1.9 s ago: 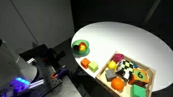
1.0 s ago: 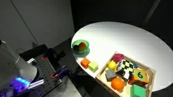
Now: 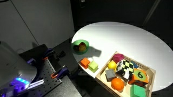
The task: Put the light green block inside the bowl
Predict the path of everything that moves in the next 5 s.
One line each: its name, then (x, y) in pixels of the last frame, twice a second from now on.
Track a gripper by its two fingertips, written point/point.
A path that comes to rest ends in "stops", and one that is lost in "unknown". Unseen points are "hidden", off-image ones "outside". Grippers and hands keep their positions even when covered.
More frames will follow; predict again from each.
gripper: (82, 7)/(77, 2) (89, 16)/(85, 10) (95, 25)/(90, 19) (96, 28)/(91, 22) (96, 30)/(91, 24) (100, 40)/(96, 33) (104, 48)/(99, 41) (107, 54)/(102, 47) (106, 58)/(101, 51) (105, 61)/(100, 53) (101, 63)/(99, 55)

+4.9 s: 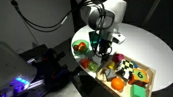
gripper: (102, 63)/(99, 55) (99, 64)/(99, 55) (99, 64)/(98, 56) (97, 66)/(98, 57) (94, 69)/(96, 59) (92, 68)/(96, 59) (92, 68)/(96, 59) (91, 70)/(95, 61) (91, 71)/(95, 62) (91, 69)/(94, 64) (92, 69)/(94, 64)

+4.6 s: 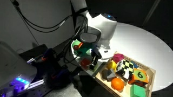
light green block: (93, 67) (94, 66) (95, 65) (96, 64) (98, 59) (98, 57) (97, 56) (93, 52) (90, 48) (86, 43) (84, 40)
gripper: (91, 69)/(94, 64) (92, 68)/(94, 63) (95, 68)/(96, 62) (97, 66)/(96, 60) (99, 61)/(97, 56) (99, 59)/(97, 54) (99, 59)/(97, 54) (96, 56)/(93, 51) (91, 50)/(89, 46) (87, 43)/(85, 40) (86, 40)/(83, 38)

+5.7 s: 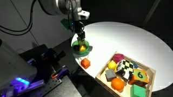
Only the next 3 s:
light green block: (81, 41) (80, 41) (79, 41) stops
gripper: (83, 42)/(80, 39) (82, 43)/(78, 39) (83, 43)/(79, 38) (83, 40)/(79, 34) (83, 39)/(79, 33) (81, 37)/(78, 32) (77, 35)/(74, 31)

